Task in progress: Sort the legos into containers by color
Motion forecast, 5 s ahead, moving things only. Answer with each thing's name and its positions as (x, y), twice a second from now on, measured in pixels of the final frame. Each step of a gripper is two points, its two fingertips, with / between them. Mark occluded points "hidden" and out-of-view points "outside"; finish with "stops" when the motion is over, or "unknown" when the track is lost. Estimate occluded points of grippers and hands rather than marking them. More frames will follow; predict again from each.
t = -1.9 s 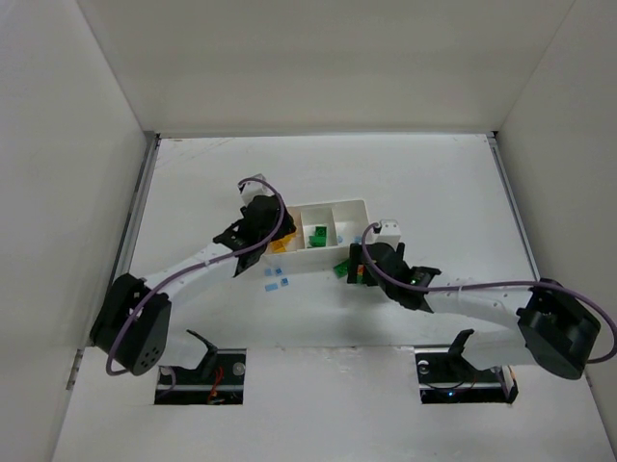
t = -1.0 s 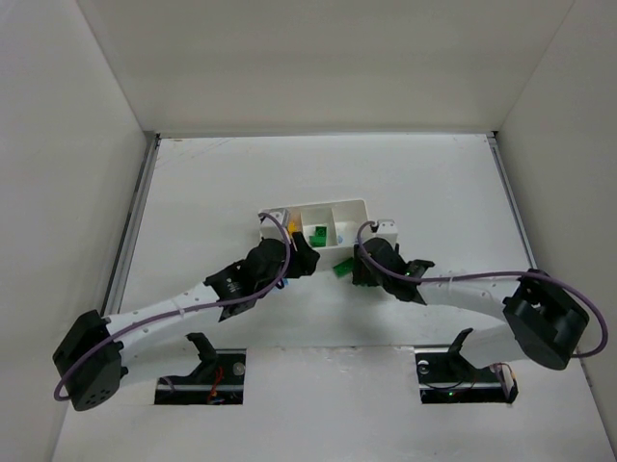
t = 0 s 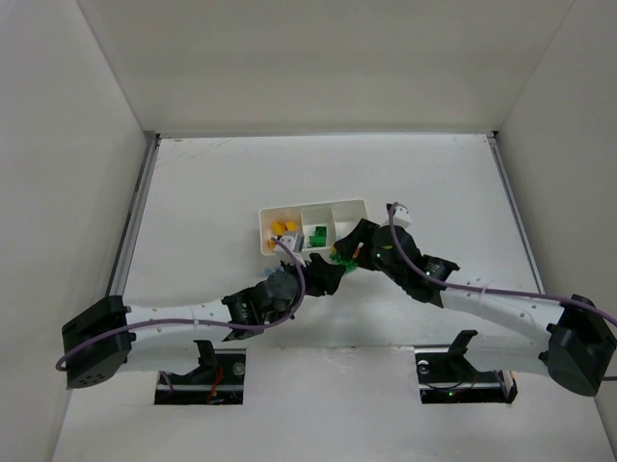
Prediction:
yellow lego brick: (356, 252) (330, 244) (328, 242) (326, 244) (324, 233) (291, 230) (286, 237) hidden hidden hidden (286, 237)
long green lego plate: (343, 261) (335, 254) (333, 252) (327, 258) (314, 262) (283, 253) (287, 247) (310, 237) (320, 234) stops
robot's left gripper: (325, 263)/(343, 265) (327, 255)/(342, 256) (332, 254)/(342, 254) (326, 259)/(335, 260) (314, 263)/(322, 263) (276, 257)/(285, 257) (281, 248)/(291, 247) (305, 222)/(316, 221) (307, 220)/(325, 219) (280, 231)/(297, 229) (248, 261)/(262, 258)
robot's right gripper: (337, 243)/(355, 249) (332, 239)/(349, 246) (330, 238)/(347, 246) (330, 239)/(346, 246) (328, 225)/(345, 232) (288, 222)/(307, 226) (300, 213)/(319, 219) (348, 234)/(357, 236) (349, 257)/(366, 259) (333, 264)/(358, 267) (335, 263)/(358, 264)

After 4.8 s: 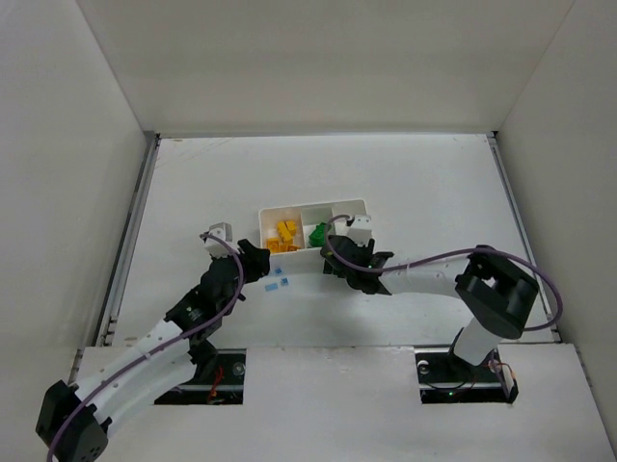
robot's left gripper: (252, 253)/(267, 249) (248, 268)/(261, 264) (248, 271)/(261, 267) (250, 272)/(263, 269) (252, 280)/(265, 277) (256, 273)/(270, 270) (260, 271)/(271, 269) (265, 266)/(271, 265) (261, 256)/(267, 254) (261, 251)/(266, 250) (287, 228)/(292, 226)
robot's right gripper: (331, 260)/(354, 262) (343, 266)/(367, 266) (346, 264)/(376, 266) (350, 264)/(371, 266) (320, 249)/(343, 247) (308, 224)/(334, 220) (311, 234)/(319, 232) (297, 275)/(313, 270) (281, 284)/(295, 279) (281, 280)/(289, 278) (298, 281)/(302, 280)

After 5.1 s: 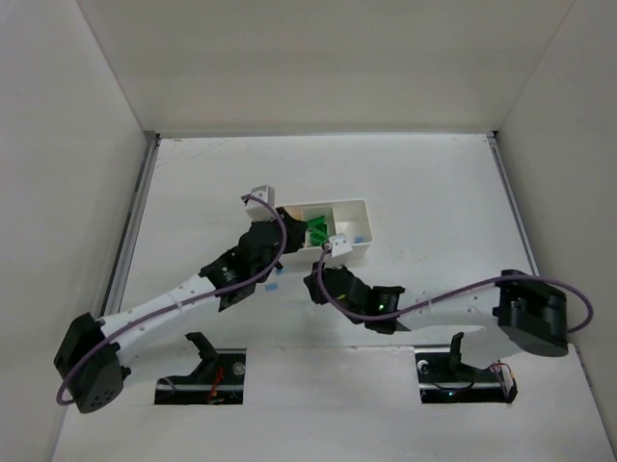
small light blue lego: (279, 271) hidden hidden hidden (279, 271) hidden hidden hidden (350, 237) stops
robot's left gripper: (299, 224)/(305, 223) (343, 216)/(349, 216) (341, 215)/(359, 215) (291, 240)/(303, 239) (265, 273)/(278, 272) (272, 276)/(282, 275) (277, 268)/(285, 267) (286, 263)/(291, 262) (318, 233)/(324, 233) (342, 225)/(357, 225) (281, 212)/(296, 209)
robot's right gripper: (306, 277)/(310, 276) (351, 269)/(355, 268) (368, 255)/(373, 255) (353, 226)/(359, 226) (345, 213)/(361, 213) (352, 217)/(367, 217) (346, 227)/(361, 226) (344, 247)/(357, 245) (367, 251)/(377, 251) (372, 261)/(383, 262) (310, 293)/(312, 292)

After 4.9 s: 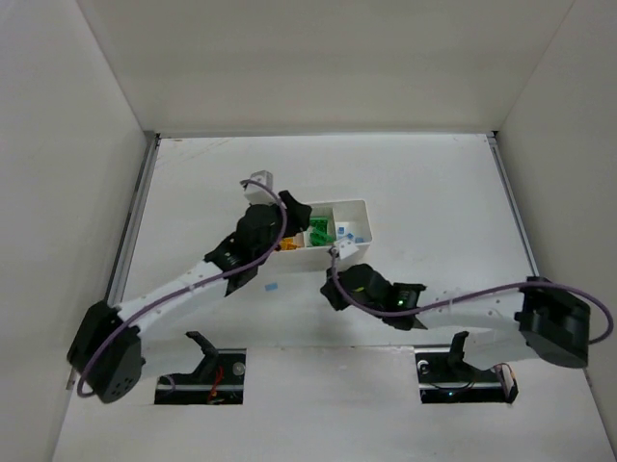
flat light blue lego tile: (271, 287) hidden hidden hidden (282, 302) (282, 302) hidden hidden (309, 232) hidden hidden
robot's left gripper: (294, 210)/(309, 207) (232, 236)/(245, 230) (231, 242)/(243, 236) (228, 241)/(240, 234) (220, 238)/(230, 230) (223, 238)/(233, 230) (224, 237)/(234, 229) (222, 237)/(232, 229) (224, 238)/(235, 230) (227, 249)/(242, 237) (222, 255)/(245, 237)
robot's right gripper: (321, 289)/(322, 288) (279, 290)/(287, 279) (269, 291)/(275, 279) (269, 293)/(271, 289) (281, 302)/(282, 299) (285, 290)/(291, 282) (280, 307)/(288, 297) (280, 304)/(282, 301) (294, 269)/(296, 267) (339, 217)/(342, 216) (342, 213)/(361, 209)

